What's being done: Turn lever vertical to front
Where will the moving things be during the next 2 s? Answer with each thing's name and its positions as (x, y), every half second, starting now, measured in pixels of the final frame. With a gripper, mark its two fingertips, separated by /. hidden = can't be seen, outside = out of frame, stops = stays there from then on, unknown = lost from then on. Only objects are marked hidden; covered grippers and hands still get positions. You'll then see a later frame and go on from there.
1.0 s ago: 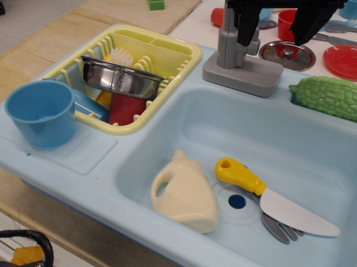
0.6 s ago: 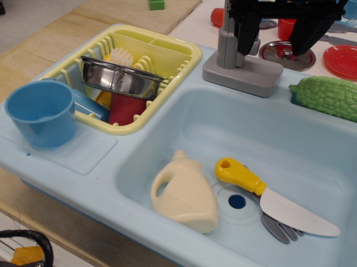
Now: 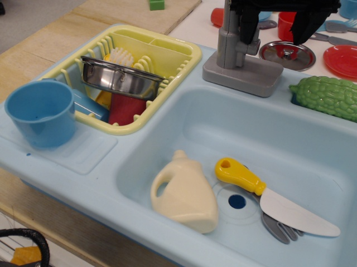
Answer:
black robot gripper: (245, 44)/(297, 45) (249, 44)/(277, 44) (251, 45)/(262, 45) (248, 54)/(259, 53) (245, 64)/(259, 63)

